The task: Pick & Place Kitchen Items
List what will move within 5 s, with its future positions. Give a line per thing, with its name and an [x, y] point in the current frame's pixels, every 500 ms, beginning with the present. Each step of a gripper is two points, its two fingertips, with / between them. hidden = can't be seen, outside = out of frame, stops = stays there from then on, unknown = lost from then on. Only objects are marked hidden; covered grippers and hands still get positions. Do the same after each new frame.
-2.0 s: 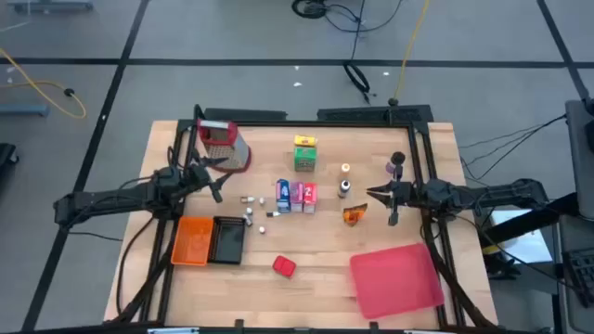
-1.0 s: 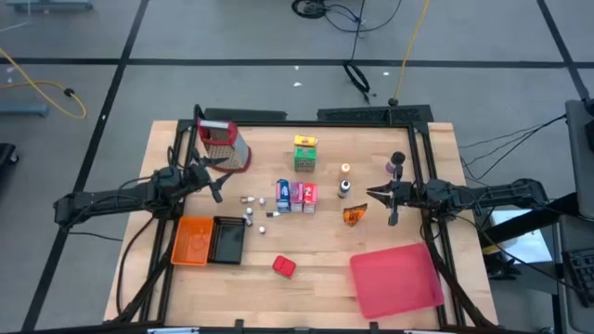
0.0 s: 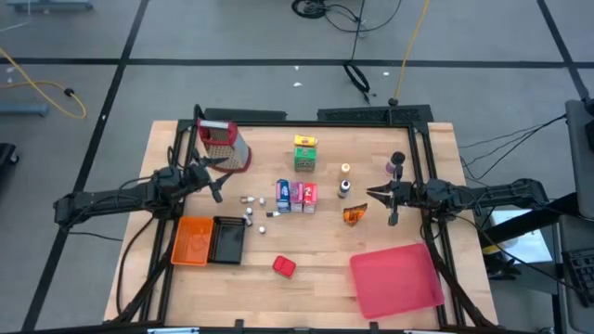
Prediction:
orange snack bag: [354, 214] [354, 214] [354, 214] [354, 214] [354, 214] [354, 214] [354, 214] [355, 208] [345, 192] [319, 184] [304, 183]
robot's left gripper: [230, 159]/[236, 171] [230, 159]/[236, 171] [230, 159]/[236, 171] [230, 158]/[236, 170] [231, 161]/[236, 172] [231, 161]/[236, 172] [231, 161]/[236, 172] [231, 162]/[236, 172] [233, 163]/[236, 173] [233, 166]/[235, 177] [248, 171]/[249, 184]
robot's right gripper: [366, 194]/[367, 192] [366, 194]/[367, 192] [367, 193]/[367, 191] [367, 192]/[367, 190] [363, 204]/[363, 194] [363, 211]/[363, 200] [362, 212]/[362, 204] [360, 204]/[360, 204] [350, 190]/[350, 190] [324, 178]/[324, 178] [310, 178]/[310, 178]

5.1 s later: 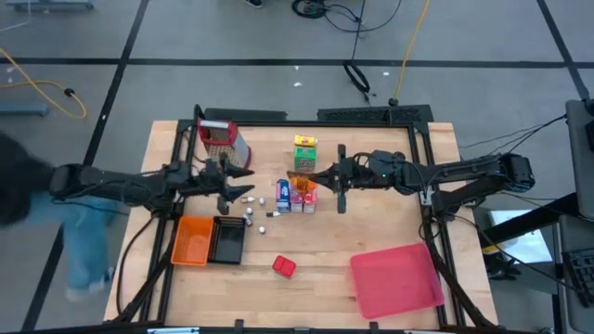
orange snack bag: [302, 183] [303, 188] [303, 190] [300, 191] [280, 197] [248, 207] [232, 218] [225, 223] [215, 226] [209, 226] [205, 229]
robot's left gripper: [255, 173]/[255, 186] [289, 175]/[289, 190] [296, 182]/[295, 194] [296, 188]/[296, 188] [278, 188]/[278, 188] [244, 202]/[244, 202] [228, 214]/[228, 214] [220, 220]/[220, 220] [210, 225]/[210, 225] [203, 221]/[203, 221] [203, 224]/[203, 224]
robot's right gripper: [309, 178]/[309, 178] [309, 183]/[309, 183] [309, 184]/[309, 184] [309, 185]/[309, 185] [316, 188]/[315, 184] stops

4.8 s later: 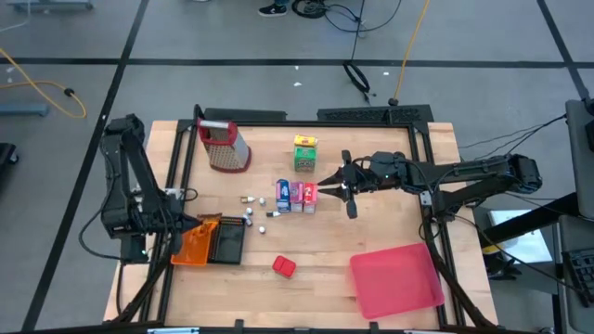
orange snack bag: [207, 225] [201, 233] [196, 241] [194, 246] [196, 245] [195, 246] [195, 246] hidden hidden [195, 246] [195, 246]
robot's left gripper: [203, 223]/[203, 223] [201, 229]/[201, 229] [198, 241]/[198, 241] [195, 247]/[195, 247] [194, 242]/[195, 248] [204, 237]/[204, 248] [237, 245]/[236, 258] [257, 249]/[255, 262] [271, 254]/[268, 268] [274, 248]/[271, 266] [279, 254]/[275, 271]

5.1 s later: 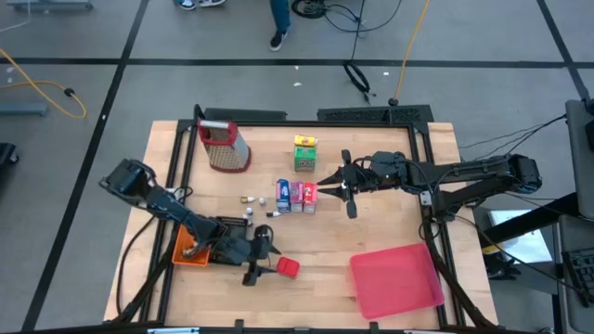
small container with red lid: [288, 267] [289, 266] [290, 270] [278, 260] [263, 250] [233, 236] [216, 227] [204, 225] [195, 224] [196, 227] [193, 233]
robot's left gripper: [281, 256]/[277, 273] [285, 255]/[280, 272] [288, 262]/[282, 278] [286, 263]/[282, 274] [254, 243]/[253, 255] [221, 227]/[222, 237] [206, 220]/[209, 229] [197, 220]/[199, 229] [186, 216]/[190, 225] [187, 219]/[192, 228] [185, 216]/[195, 229]

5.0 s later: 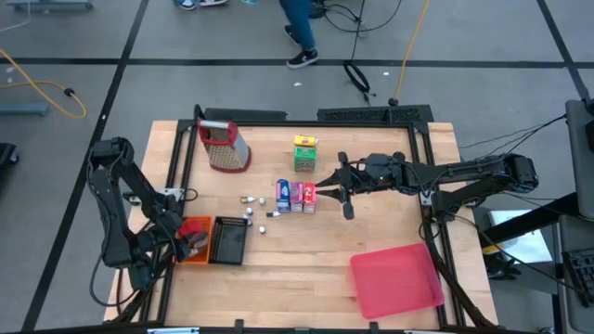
small dark bottle with white top: hidden hidden hidden hidden hidden [343, 189] [343, 189] [343, 189] [343, 189] [335, 186] [314, 189]
robot's left gripper: [185, 216]/[195, 229] [203, 208]/[211, 222] [217, 197]/[225, 212] [243, 197]/[251, 213] [261, 186]/[268, 203] [266, 186]/[272, 203] [269, 186]/[275, 203] [269, 187]/[275, 204] [269, 187]/[275, 204] [269, 187]/[275, 204] [275, 190]/[279, 208]
robot's right gripper: [315, 191]/[315, 186] [315, 187]/[316, 182] [316, 188]/[317, 183] [318, 190]/[318, 185] [334, 179]/[336, 175] [341, 183]/[345, 176] [340, 184]/[345, 176] [341, 185]/[343, 180] [339, 182]/[339, 180] [336, 176]/[336, 174] [314, 184]/[314, 182]

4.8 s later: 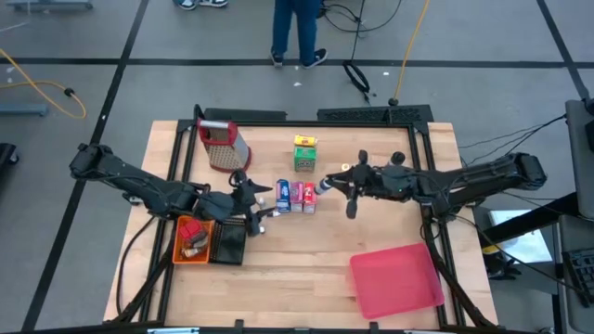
small dark bottle with white top: [324, 186] [298, 195] [284, 200] [282, 202] [274, 203] [256, 206] [236, 214] [233, 221] [232, 219] [237, 219] [242, 220]
robot's left gripper: [273, 189]/[278, 207] [276, 192]/[280, 210] [283, 197]/[286, 215] [287, 204]/[288, 211] [287, 206]/[288, 214] [257, 203]/[259, 209] [238, 219]/[241, 225] [237, 224]/[241, 228] [238, 221]/[241, 225] stops
robot's right gripper: [325, 180]/[325, 177] [296, 192]/[296, 190] [280, 198]/[280, 195] [280, 199]/[281, 196] [282, 202]/[282, 195] [287, 205]/[287, 198] stops

